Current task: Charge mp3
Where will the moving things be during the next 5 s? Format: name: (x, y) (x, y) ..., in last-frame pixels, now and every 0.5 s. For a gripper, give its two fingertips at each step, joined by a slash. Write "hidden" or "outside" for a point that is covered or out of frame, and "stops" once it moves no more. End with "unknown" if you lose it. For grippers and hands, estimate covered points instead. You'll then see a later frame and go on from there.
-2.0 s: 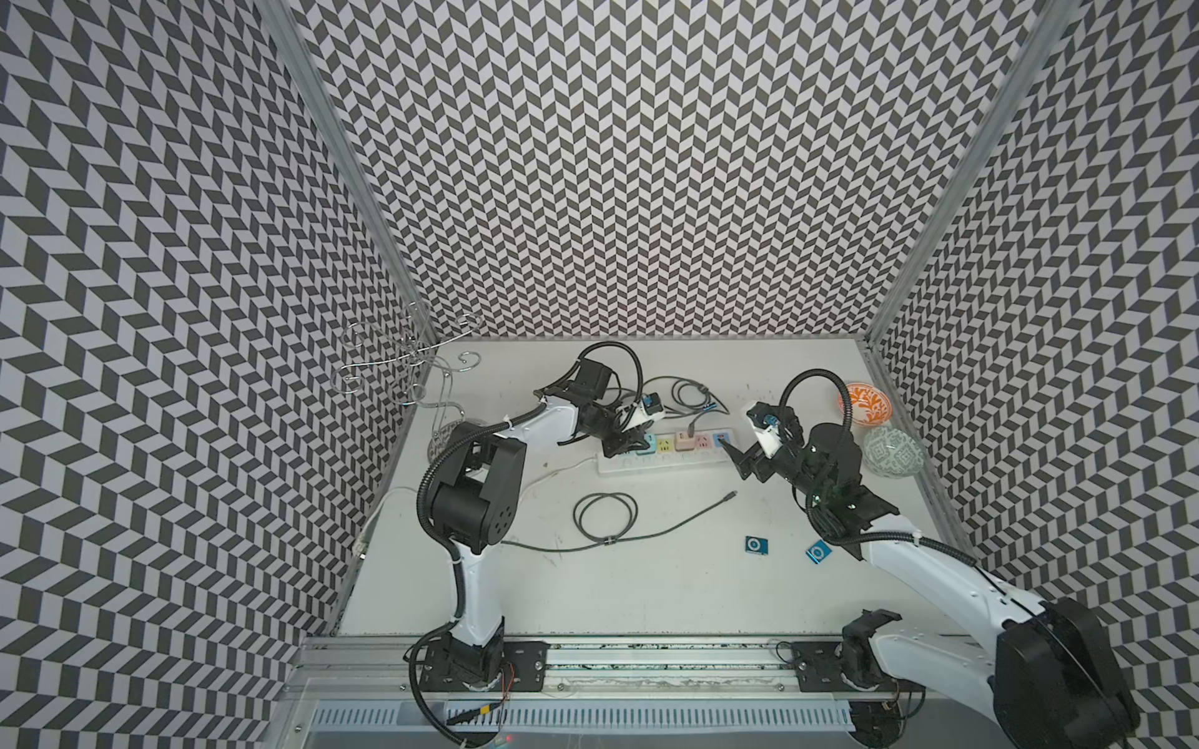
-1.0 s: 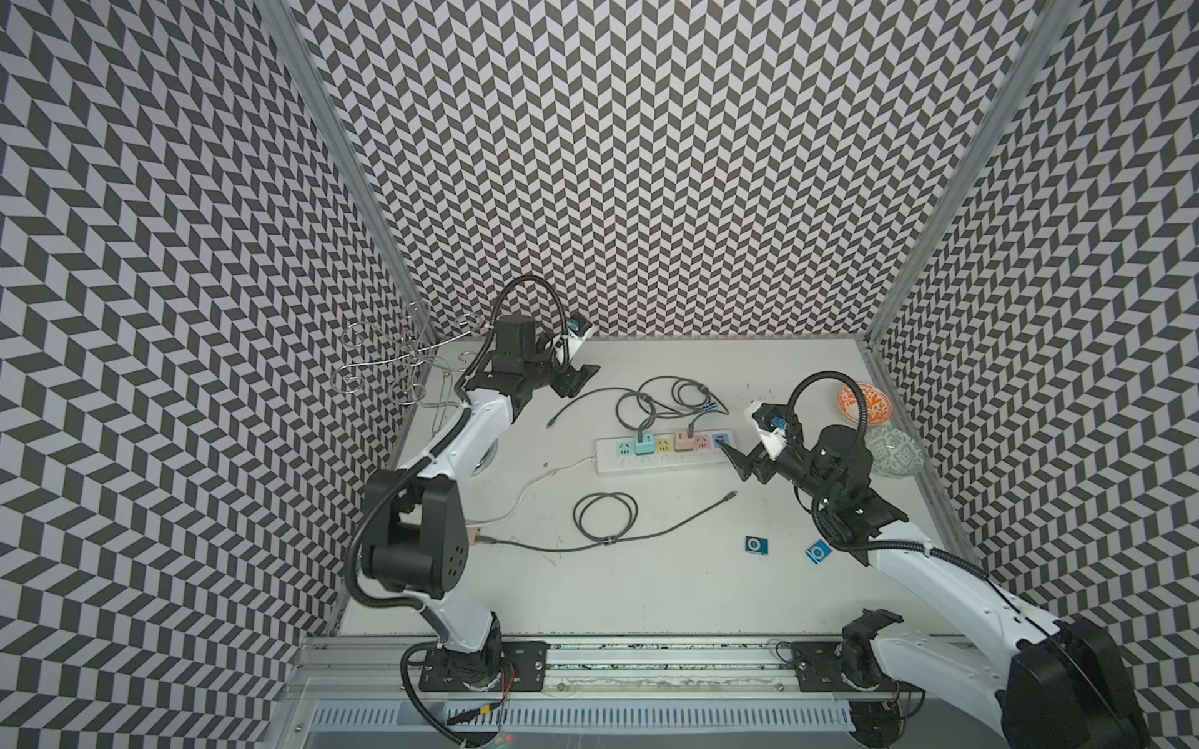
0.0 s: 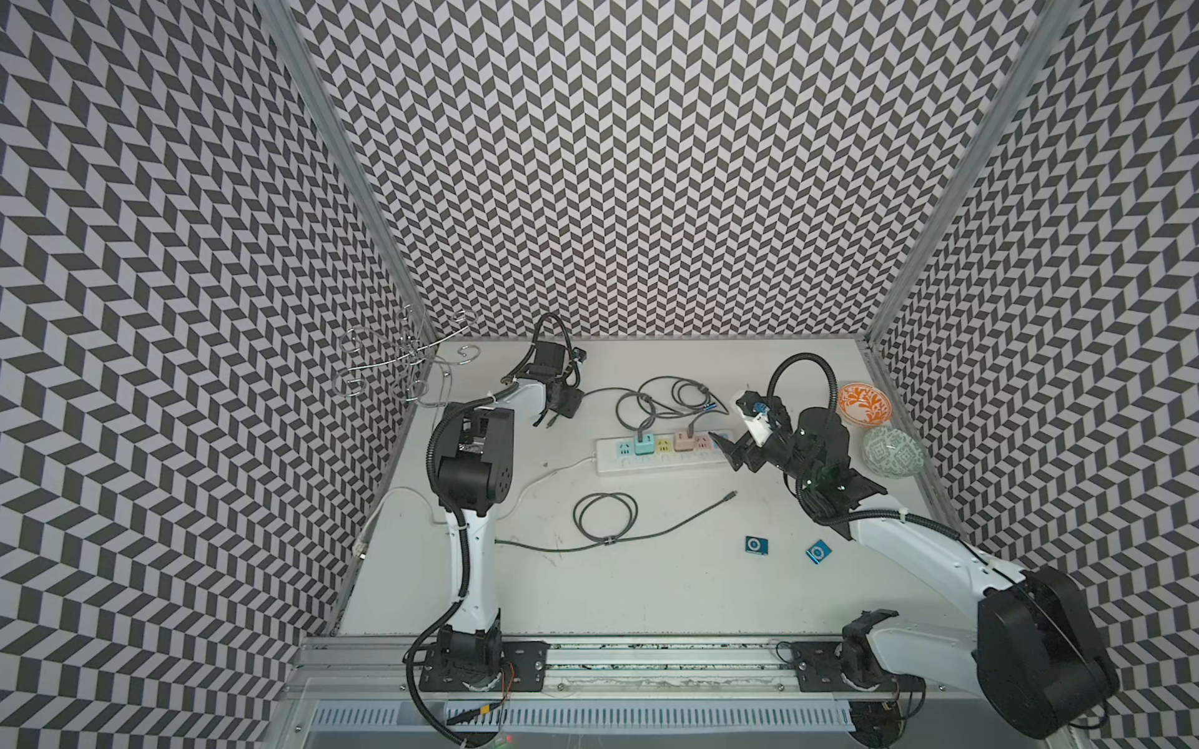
grey cable of teal charger: (628, 403) (628, 403) (631, 400) (634, 394) (644, 387) (659, 381) (672, 380) (676, 381) (679, 383) (682, 389) (684, 397)
robot's left gripper: (561, 395)/(577, 403) (573, 404)/(573, 404) (579, 400)/(580, 401) (592, 376)/(592, 376) (606, 367)/(607, 367) (640, 367)/(640, 367) (657, 367)/(658, 368) (661, 366)/(661, 366) (665, 368)/(665, 368) (664, 363)/(669, 369) (661, 345)/(673, 361)
robot's right gripper: (710, 432)/(743, 399) (711, 432)/(743, 399) (714, 434)/(748, 400) (697, 440)/(722, 407) (649, 447)/(665, 414) (635, 431)/(649, 403) (635, 424)/(642, 399) (636, 420)/(639, 405) (644, 409)/(645, 399) (645, 410)/(646, 407) (707, 391)/(711, 387)

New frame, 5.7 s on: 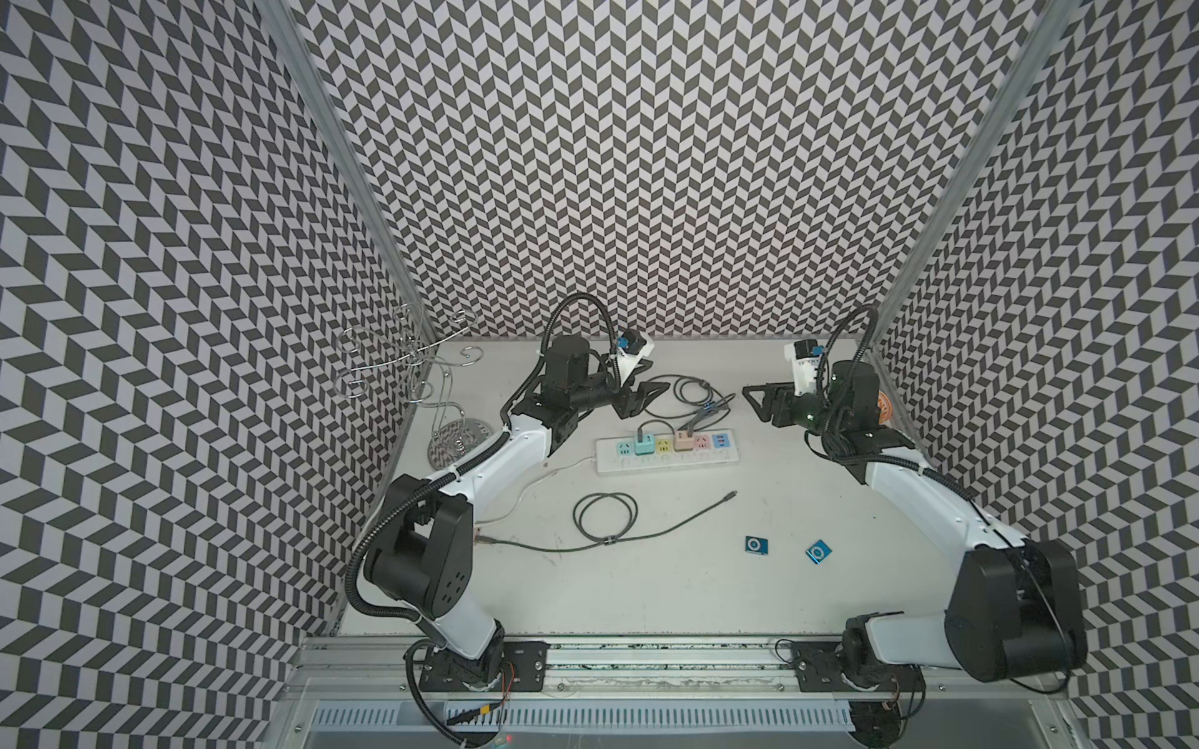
grey cable of teal charger: (688, 408) (688, 408) (687, 403) (680, 389) (676, 376) (675, 375) (671, 379) (664, 381) stops
grey cable of pink charger: (693, 395) (693, 395) (693, 392) (690, 380) (690, 369) (691, 370) (688, 374) (681, 374) (678, 374) stops
robot's left gripper: (653, 364)/(669, 385) (641, 367)/(658, 386) (631, 366)/(648, 384) (623, 370)/(641, 387) (644, 362)/(661, 383) (674, 366)/(689, 386) (681, 376)/(682, 377) (663, 354)/(664, 356) (664, 356)/(665, 358) (650, 352)/(651, 353) (652, 343)/(653, 344)
robot's right gripper: (743, 389)/(764, 387) (726, 386)/(739, 400) (712, 385)/(719, 395) (693, 350)/(694, 351) (684, 336)/(684, 337) (676, 338)/(676, 339) (681, 336)/(684, 338) (698, 349)/(710, 348) (690, 366)/(699, 364) (696, 368)/(709, 365) (687, 391)/(692, 389)

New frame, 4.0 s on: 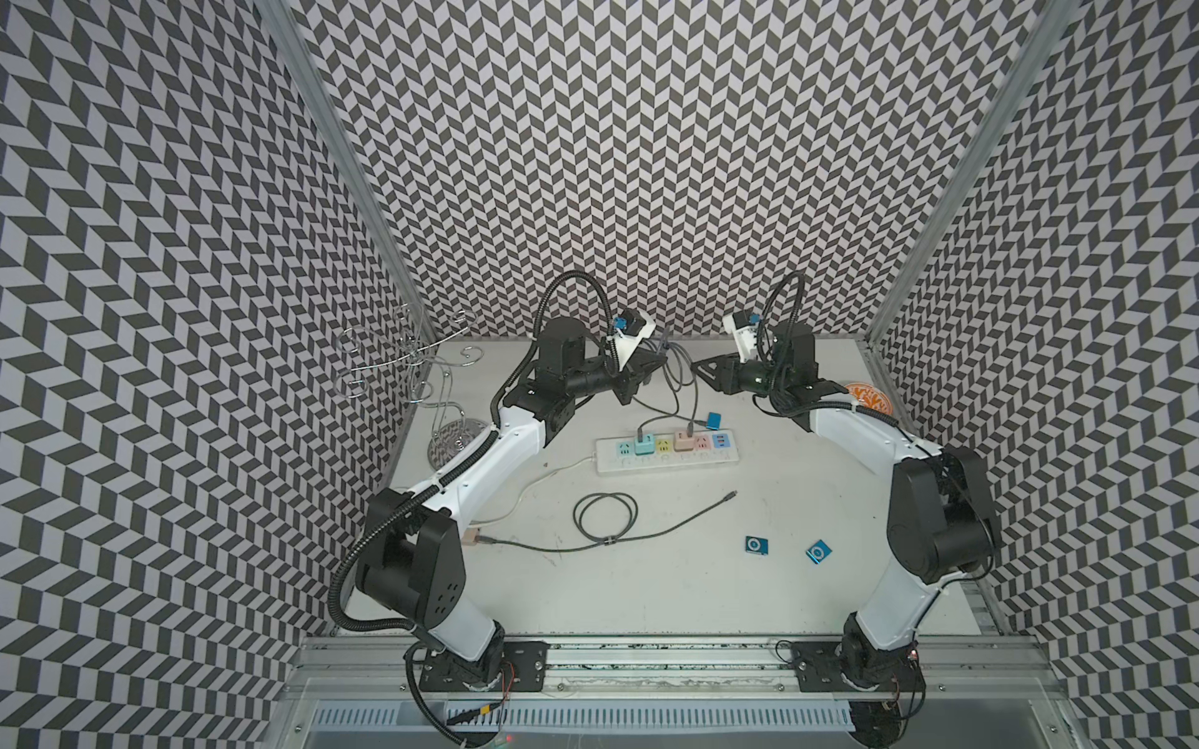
robot's left gripper: (663, 357)/(664, 358) (650, 352)/(651, 353) (652, 343)/(653, 344) (638, 370)/(639, 371) (619, 392)/(620, 392) (631, 388)/(632, 388) (615, 344)/(616, 345) (643, 353)/(644, 353) (656, 351)/(657, 351) stops
robot's right gripper: (692, 365)/(701, 363) (695, 371)/(708, 368) (688, 389)/(692, 387) (711, 391)/(712, 391) (718, 388)/(722, 389) (711, 383)/(722, 384) (689, 381)/(701, 373) (649, 418)/(660, 397) (647, 401)/(656, 385) (649, 394)/(654, 385) (654, 388)/(657, 384)

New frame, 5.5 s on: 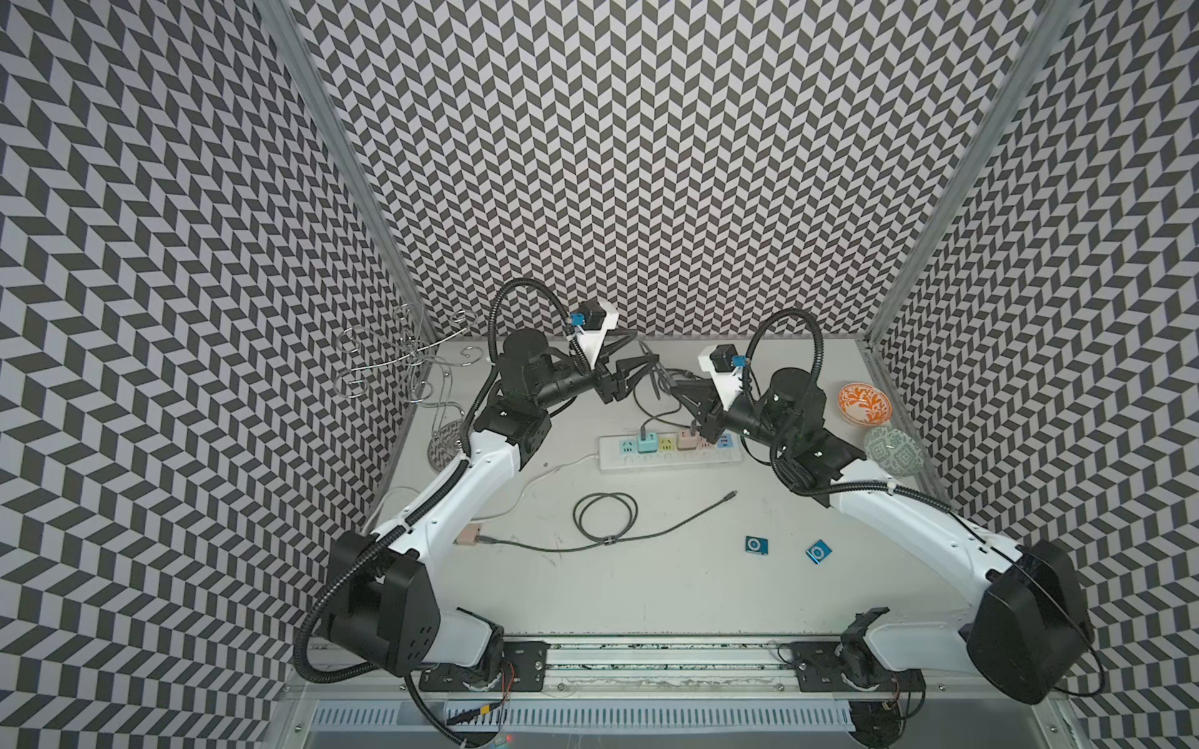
grey cable of teal charger: (659, 389) (663, 408) (665, 420) (665, 422) (665, 425) (665, 427) (664, 426) stops
robot's left gripper: (638, 333)/(658, 357) (636, 358)/(648, 390) (670, 398)/(670, 424) (681, 414)/(680, 433) (680, 407)/(678, 434) (682, 418)/(680, 436) (684, 432)/(683, 437) (679, 426)/(678, 430) (663, 415)/(664, 419) stops
robot's right gripper: (672, 388)/(675, 385) (686, 392)/(688, 389) (688, 414)/(689, 411) (688, 420)/(690, 416) (689, 434)/(690, 430) (687, 441)/(688, 437) (688, 441)/(689, 436) (706, 437)/(723, 405) (741, 456)/(772, 455) (739, 532)/(771, 540) (710, 531)/(741, 533)

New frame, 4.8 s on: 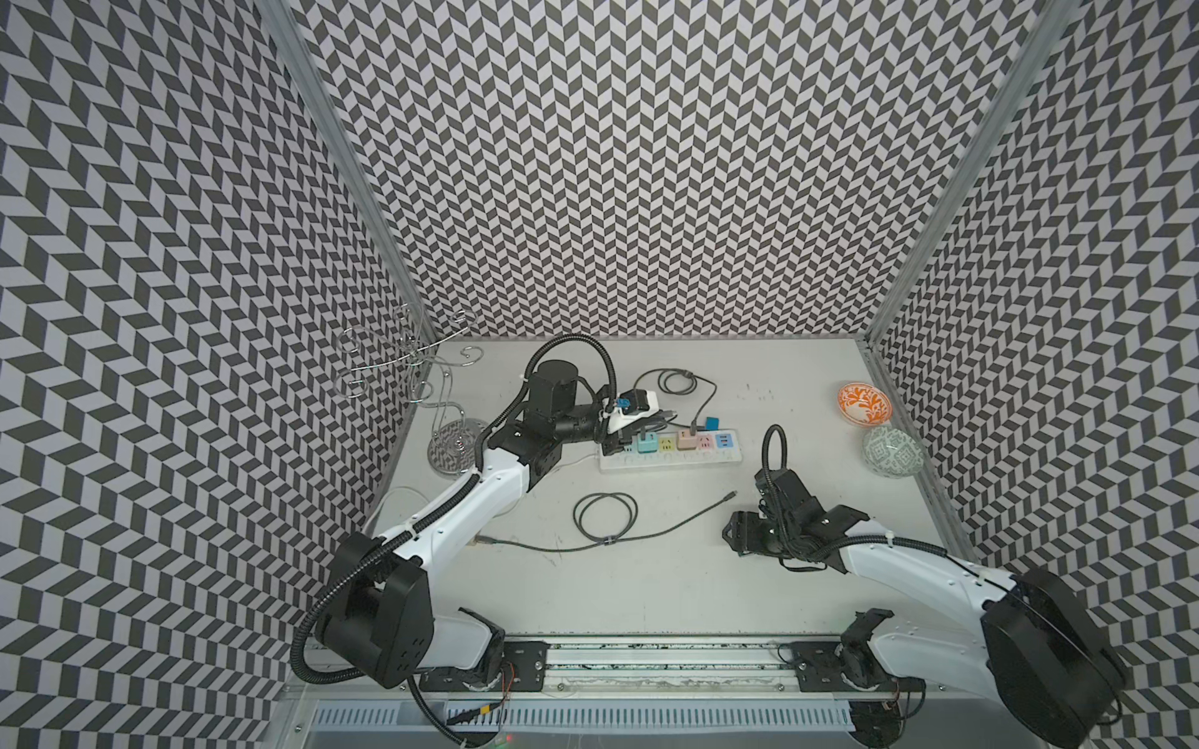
blue mp3 player: hidden (742, 549) hidden hidden hidden hidden hidden hidden (725, 500) (730, 430) (720, 418)
robot's left gripper: (662, 413)/(662, 417) (661, 413)/(662, 417) (663, 414)/(664, 418) (662, 417)/(663, 421) (662, 416)/(663, 420) (662, 417)/(663, 420) (662, 417)/(663, 420) (662, 417)/(663, 420) (662, 411)/(662, 415) (678, 422)/(679, 426) (693, 423)/(695, 426)
robot's right gripper: (723, 535)/(753, 541) (712, 525)/(745, 526) (714, 553)/(746, 555) (714, 550)/(738, 549) (712, 541)/(727, 540) (702, 538)/(727, 537) (701, 544)/(723, 543) (704, 543)/(721, 542) (716, 530)/(728, 529) (732, 426)/(744, 422) (717, 427)/(728, 421)

